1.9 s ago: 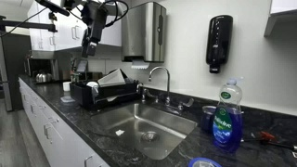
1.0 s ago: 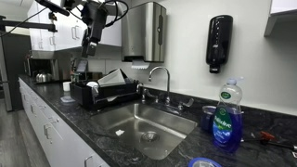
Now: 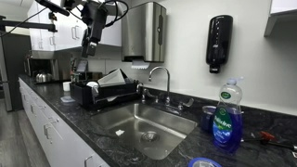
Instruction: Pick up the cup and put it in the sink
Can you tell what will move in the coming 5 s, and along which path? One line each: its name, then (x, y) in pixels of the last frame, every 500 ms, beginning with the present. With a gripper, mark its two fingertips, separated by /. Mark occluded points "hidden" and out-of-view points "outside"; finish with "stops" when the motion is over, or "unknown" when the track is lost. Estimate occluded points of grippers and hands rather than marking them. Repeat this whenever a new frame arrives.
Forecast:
gripper: (90, 56)/(85, 58) (90, 56)/(85, 58) (91, 56)/(86, 57) (106, 63)/(99, 64) (125, 75)/(115, 74) (151, 79)/(137, 81) (164, 79)/(150, 83) (165, 80)/(152, 84) (177, 92)/(165, 95) (189, 93)/(178, 96) (198, 97)/(187, 99)

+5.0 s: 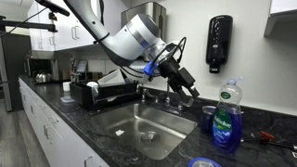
gripper: (198, 97)/(187, 99) (201, 100)/(191, 102) (187, 99)/(177, 100) (176, 100)/(162, 100) (175, 99)/(161, 98) (183, 101)/(168, 101) (194, 107)/(179, 107) (206, 112)/(190, 112) (210, 114)/(193, 114) (214, 117)/(197, 116) (214, 118)/(198, 117)

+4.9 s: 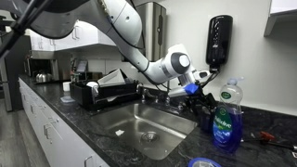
dark blue cup: (209, 119) (209, 119) (209, 119) (207, 117) (200, 115) (195, 111) (185, 110) (172, 116) (162, 122) (158, 126) (158, 129)
gripper: (214, 118)/(198, 117) (214, 121)/(199, 120) (210, 124)/(203, 124) (205, 123)/(202, 123) (197, 120)/(194, 120) (194, 117)/(191, 116) (182, 114)/(180, 113) (169, 120)/(167, 120) (159, 127)/(156, 127) (155, 132)/(152, 131) (157, 133)/(154, 133)

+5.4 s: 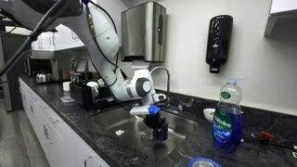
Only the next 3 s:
gripper: (159, 135)/(157, 135) (161, 139)/(159, 139) (164, 137)/(157, 136) (167, 127)/(154, 126) (163, 117)/(149, 116) (153, 107)/(140, 107) (133, 98)/(121, 98)

